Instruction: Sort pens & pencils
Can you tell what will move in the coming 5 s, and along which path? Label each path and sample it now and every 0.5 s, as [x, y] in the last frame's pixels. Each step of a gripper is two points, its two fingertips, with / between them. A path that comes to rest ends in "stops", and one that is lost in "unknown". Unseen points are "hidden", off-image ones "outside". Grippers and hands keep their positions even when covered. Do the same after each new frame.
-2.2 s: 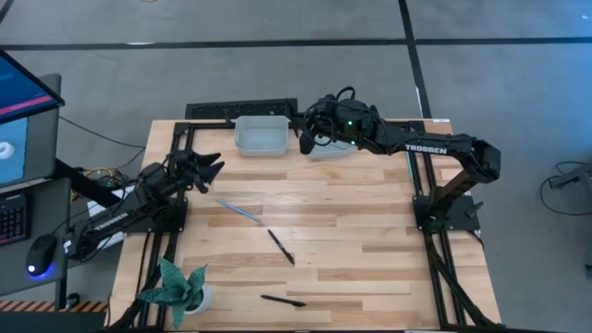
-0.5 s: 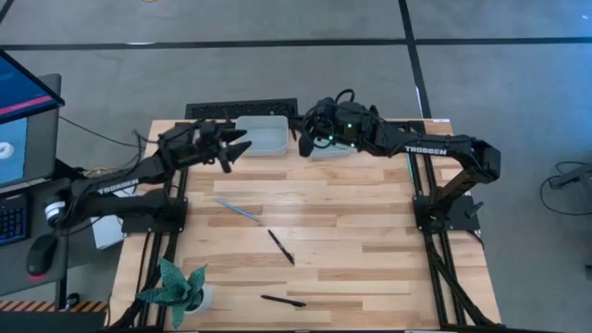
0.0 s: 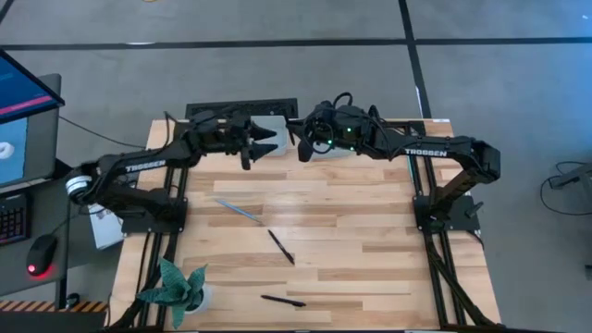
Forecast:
robot's left gripper: [277, 133]/[278, 145] [285, 134]/[285, 147] [284, 129]/[285, 142] [284, 126]/[285, 139] [285, 126]/[286, 140] [285, 128]/[286, 139] stops

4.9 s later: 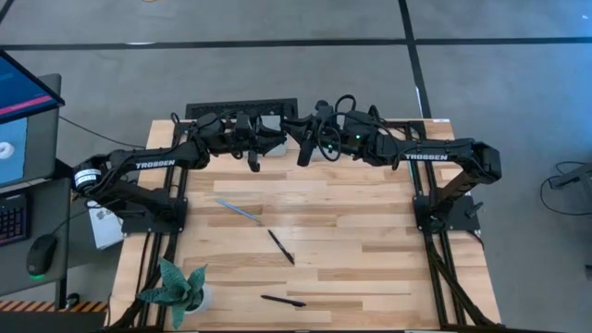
black pen: [282, 124] [281, 124] [280, 122] [275, 113] [260, 121] [256, 126] [258, 129] [260, 134] [262, 141] stops
robot's left gripper: [286, 132]/[286, 135] [286, 131]/[286, 134] [286, 132]/[286, 135] [275, 123]/[275, 125] [261, 126]/[262, 127] [252, 128]/[253, 130] [254, 143]/[255, 145] stops
robot's right gripper: [280, 126]/[281, 123] [278, 131]/[283, 121] [277, 134]/[284, 119] [278, 139]/[284, 125] stops

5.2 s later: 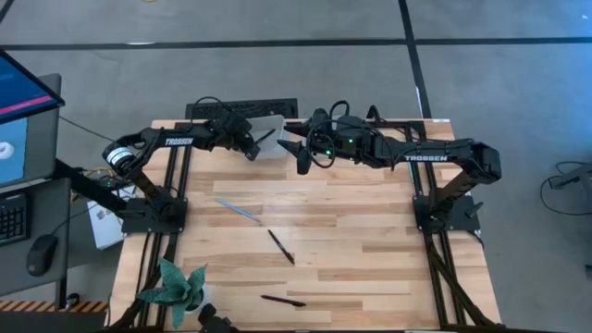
robot's left gripper: [253, 142]/[255, 144] [252, 140]/[257, 144] [254, 139]/[259, 142] [252, 125]/[258, 129] [252, 124]/[258, 129] [252, 108]/[256, 113] [253, 121]/[256, 129] [262, 151]/[263, 160] [264, 169]/[265, 178] [262, 180]/[264, 190] [258, 187]/[259, 197]
robot's right gripper: [278, 141]/[284, 128] [278, 141]/[284, 128] [278, 141]/[284, 128] [278, 142]/[284, 129] [278, 146]/[284, 132] [282, 146]/[288, 133] [288, 152]/[296, 141] [294, 170]/[301, 158] [306, 196]/[310, 182] [322, 200]/[325, 185] [330, 195]/[333, 181]

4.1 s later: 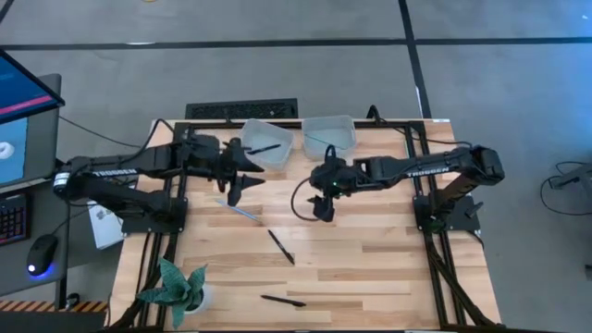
robot's left gripper: [264, 171]/[265, 180] [260, 183]/[261, 193] [262, 191]/[262, 201] [276, 206]/[273, 215] [285, 224]/[280, 232] [281, 235]/[276, 242] [279, 238]/[274, 245] [271, 237]/[267, 245] stops
robot's right gripper: [309, 200]/[312, 186] [326, 199]/[329, 184] [329, 193]/[332, 179] stops

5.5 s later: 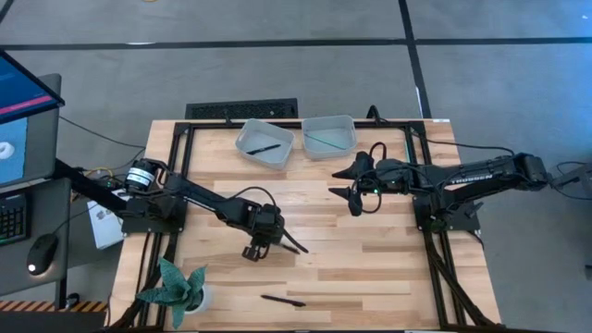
black pen: [281, 245] [282, 244] [286, 229] [291, 214] [295, 199] [293, 143] [262, 111] [264, 111] [266, 110] [287, 107] [298, 96]
robot's left gripper: [273, 239]/[272, 241] [274, 240]/[273, 241] [275, 240]/[274, 241] [283, 236]/[283, 237] [286, 195]/[285, 196] [282, 141]/[282, 142] [260, 110]/[261, 111] [255, 109]/[255, 110] [261, 114]/[261, 115] [278, 111]/[278, 113] [291, 102]/[291, 103]
robot's right gripper: [329, 189]/[332, 175] [329, 189]/[332, 175] [329, 189]/[332, 175] [329, 189]/[332, 175] [329, 189]/[332, 175] [329, 173]/[334, 160] [336, 129]/[345, 120] [343, 115]/[352, 110] [330, 115]/[337, 111] [326, 122]/[331, 117] [329, 111]/[333, 104]

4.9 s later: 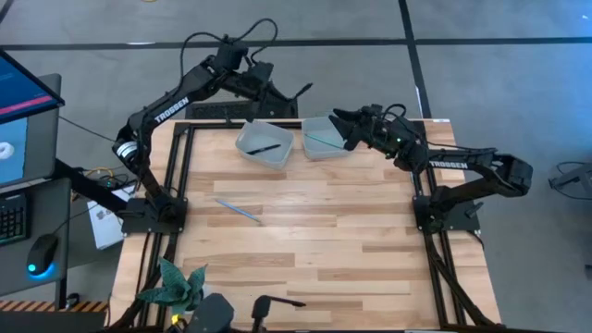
black pen: [296, 96] [307, 93] [310, 95] [314, 97] [317, 100] [321, 104] [324, 107] [327, 104] [326, 105] [322, 109] [320, 112]
robot's left gripper: [288, 103]/[288, 104] [302, 99]/[301, 101] [304, 96]/[304, 98] [305, 98]/[304, 99] [312, 105]/[312, 106] [315, 108]/[315, 109] [317, 111]/[317, 113] [317, 109]/[317, 112] [317, 109]/[316, 113] [318, 105]/[316, 116] [314, 108]/[312, 119]
robot's right gripper: [329, 115]/[333, 108] [320, 109]/[327, 99] [317, 108]/[323, 96] [317, 107]/[323, 95] [319, 104]/[325, 91] [317, 112]/[321, 99] [318, 108]/[320, 103] [319, 105]/[320, 102] [319, 105]/[320, 102] [317, 109]/[318, 106] [315, 114]/[316, 111]

